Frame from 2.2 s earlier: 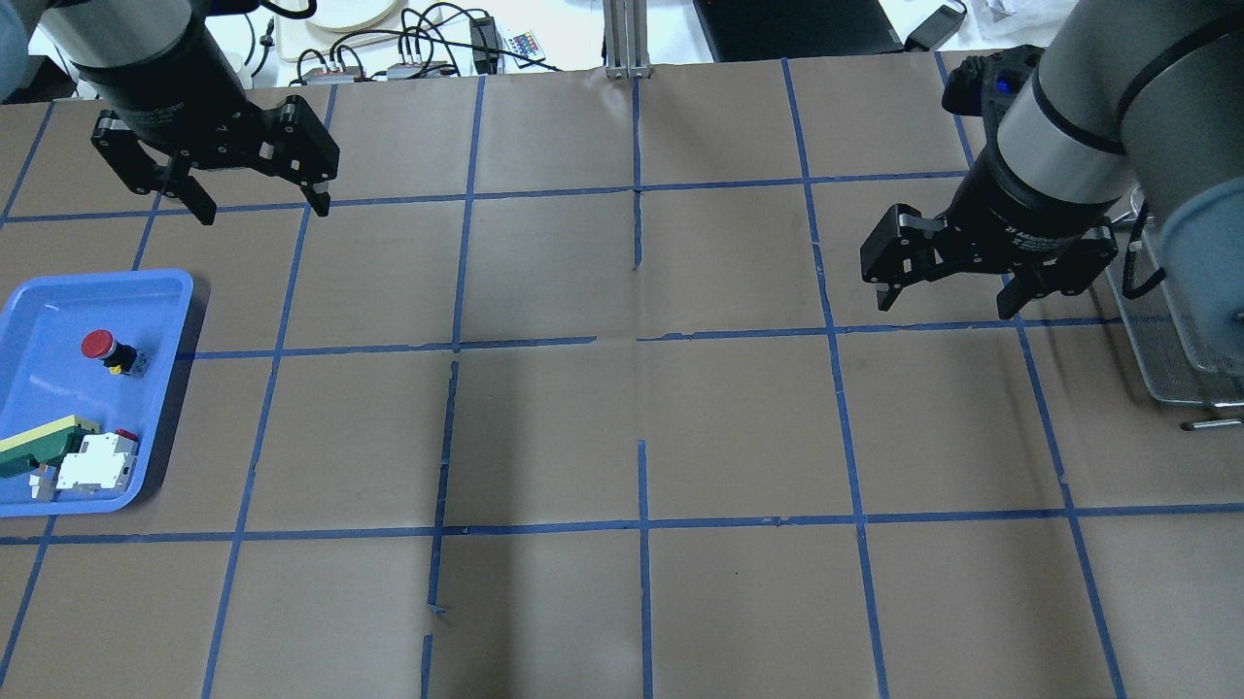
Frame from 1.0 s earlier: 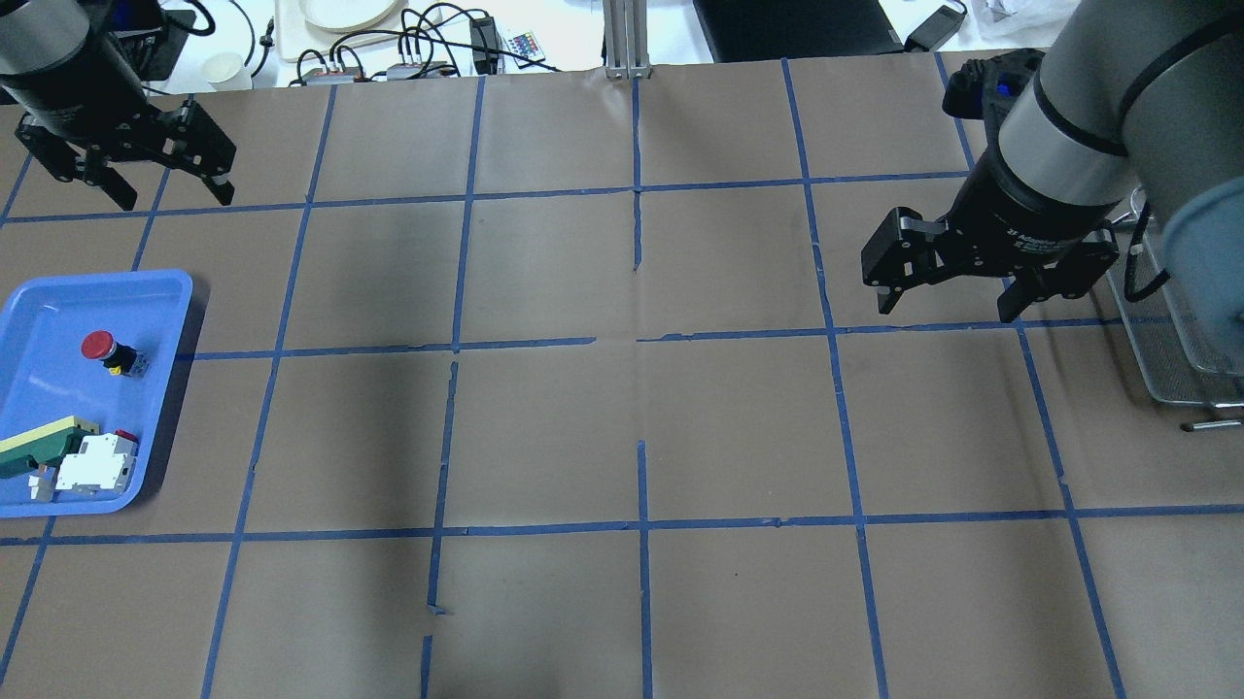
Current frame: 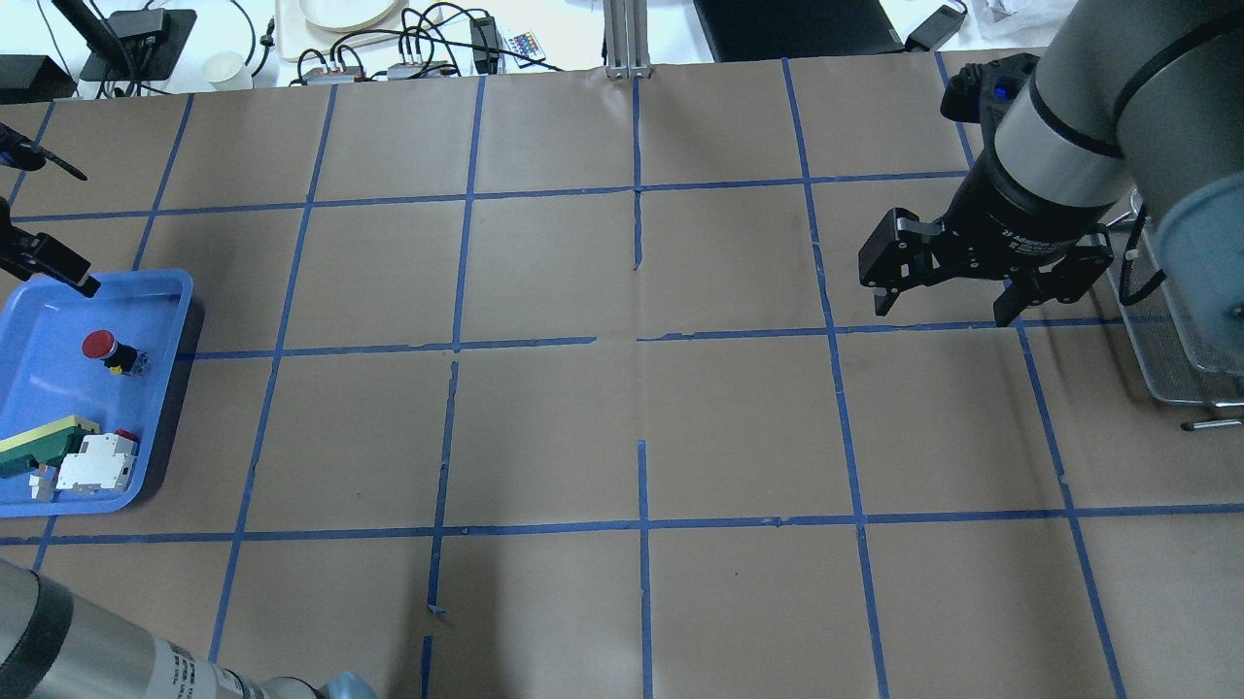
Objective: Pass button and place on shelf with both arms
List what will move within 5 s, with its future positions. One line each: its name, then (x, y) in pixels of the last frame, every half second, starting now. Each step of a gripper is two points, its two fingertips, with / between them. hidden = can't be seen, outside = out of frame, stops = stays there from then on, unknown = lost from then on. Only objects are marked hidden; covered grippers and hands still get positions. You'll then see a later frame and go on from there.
red push button: (111, 351) (114, 353) (116, 355) (118, 357) (117, 355) (122, 354) (171, 341) (227, 328) (354, 305) (475, 284) (535, 298)
robot's left gripper: (31, 275)/(91, 290) (67, 318)/(123, 330) (87, 345)/(143, 357) (81, 348)/(132, 360) (82, 345)/(125, 356) (91, 344)/(118, 351) (84, 332)/(111, 338) (209, 320)/(234, 320) (358, 297)/(370, 284) (454, 297)/(455, 276) (531, 314)/(528, 292)
robot's right gripper: (885, 306)/(995, 315) (885, 305)/(995, 315) (886, 304)/(996, 315) (886, 305)/(996, 315) (885, 305)/(995, 316) (885, 305)/(995, 316) (886, 302)/(995, 315) (859, 274)/(953, 326) (814, 202)/(864, 301) (775, 159)/(798, 262) (759, 145)/(769, 242)

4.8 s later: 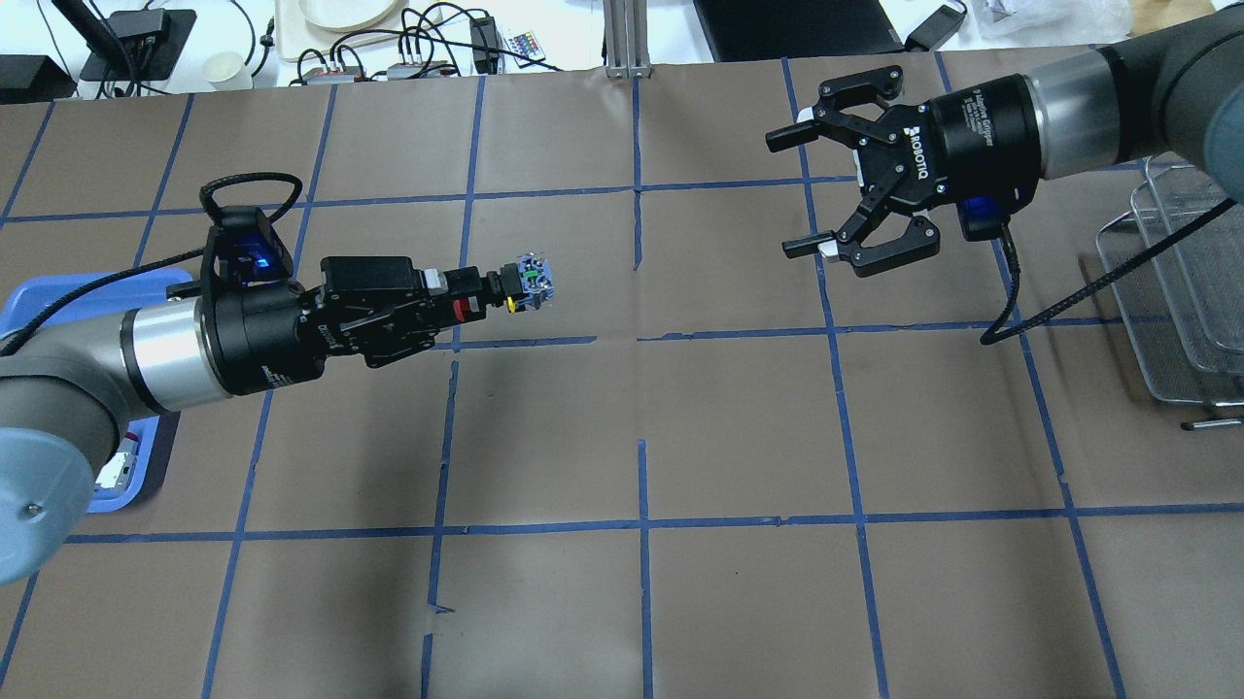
red push button: (505, 287) (564, 309) (581, 313) (587, 314) (594, 318) (601, 323) (604, 326) (604, 328) (606, 329) (605, 334) (603, 347)
robot's left gripper: (490, 304)/(487, 281) (549, 326)/(547, 305) (557, 325)/(556, 307) (565, 330)/(564, 311) (571, 332)/(570, 312) (578, 336)/(577, 317) (582, 341)/(582, 321) stops
robot's right gripper: (767, 150)/(782, 249) (751, 152)/(755, 251) (735, 173)/(737, 278) (709, 210)/(714, 316) (680, 249)/(688, 358) (651, 276)/(663, 388) (641, 286)/(655, 401) (637, 293)/(652, 410) (637, 302)/(651, 417) (634, 313)/(646, 419) (623, 340)/(627, 386)

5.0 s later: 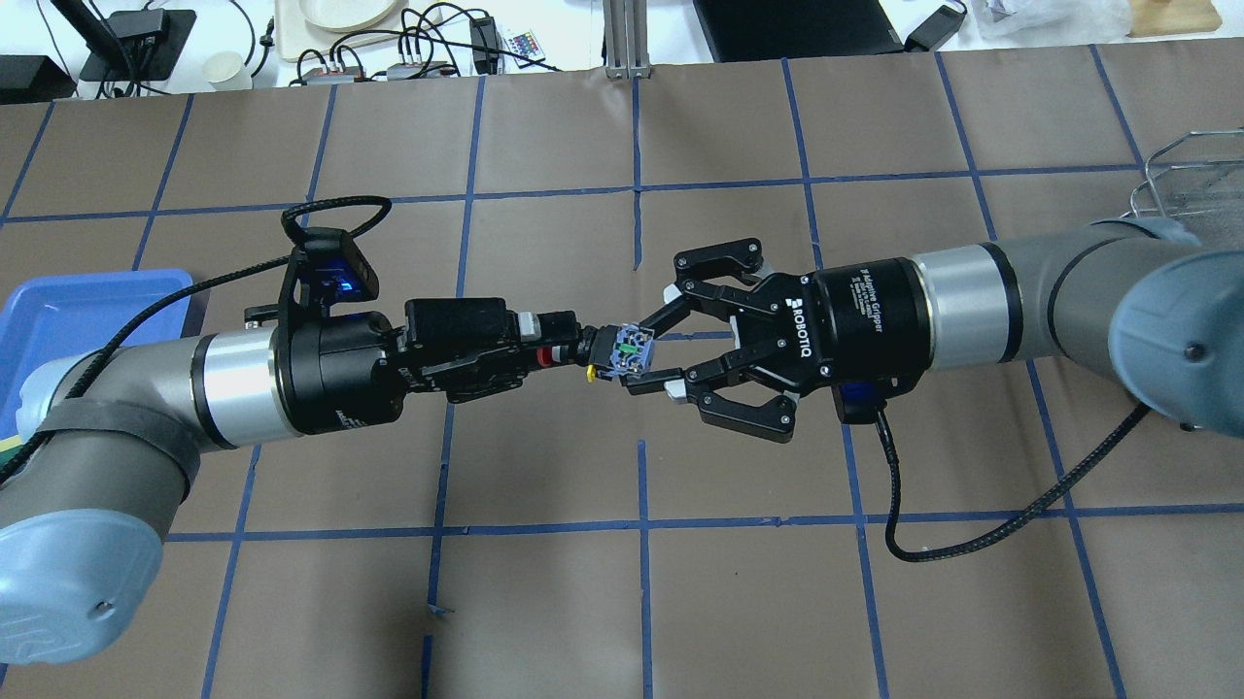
red push button: (603, 348) (601, 344) (601, 340) (639, 332) (754, 315) (933, 292) (1116, 282) (1223, 262) hidden hidden hidden
robot's left gripper: (584, 346)/(584, 327) (584, 346)/(584, 327) (583, 348)/(583, 326) (568, 356)/(565, 308) (507, 358)/(526, 312) (414, 343)/(459, 306) (324, 268)/(387, 241) (265, 211)/(351, 205) (240, 203)/(334, 200) (233, 249)/(326, 239) (223, 250)/(319, 243)
robot's right gripper: (623, 339)/(627, 384) (622, 329)/(625, 375) (622, 327)/(626, 372) (633, 323)/(636, 367) (781, 303)/(792, 345) (940, 264)/(970, 300) (1135, 258)/(1184, 269) outside outside outside outside

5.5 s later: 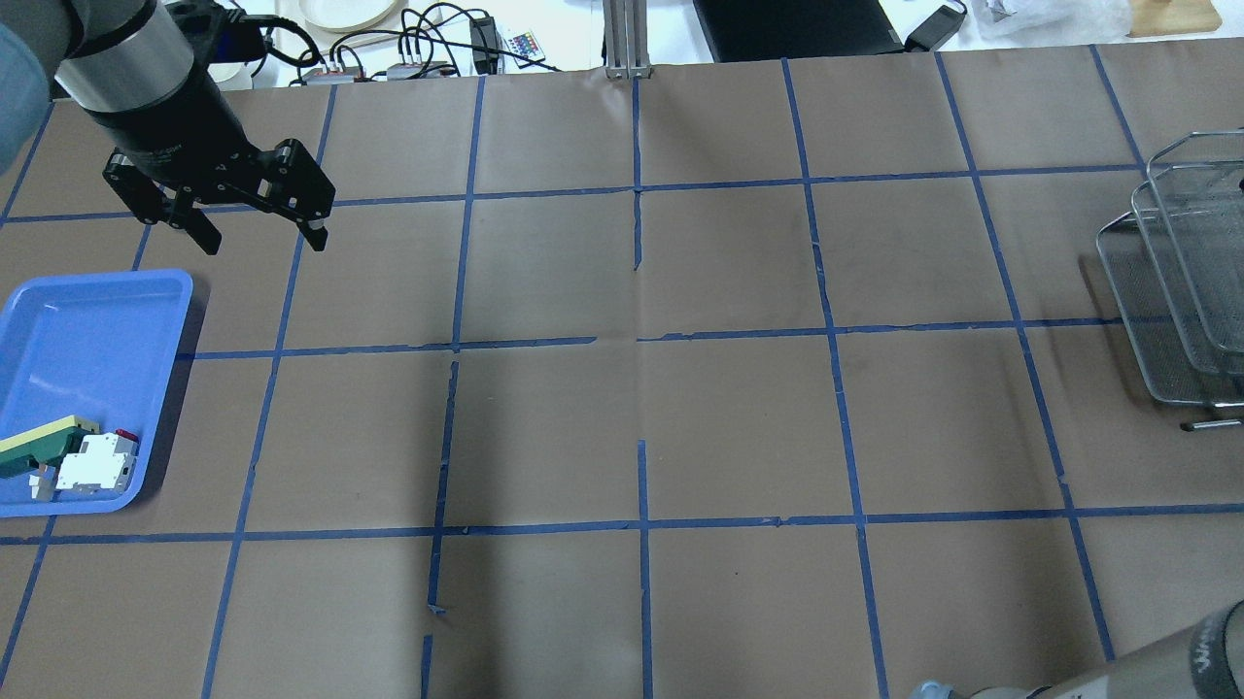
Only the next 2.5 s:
robot's left gripper: (221, 248)/(318, 244) (219, 244)/(316, 241) (217, 242)/(315, 238) (215, 240)/(315, 231) (212, 233)/(314, 221) (207, 227)/(310, 214)
robot's right gripper: outside outside (1210, 209)/outside (1009, 226)/(1123, 219) (873, 301)/(986, 296) (888, 316)/(1002, 315)

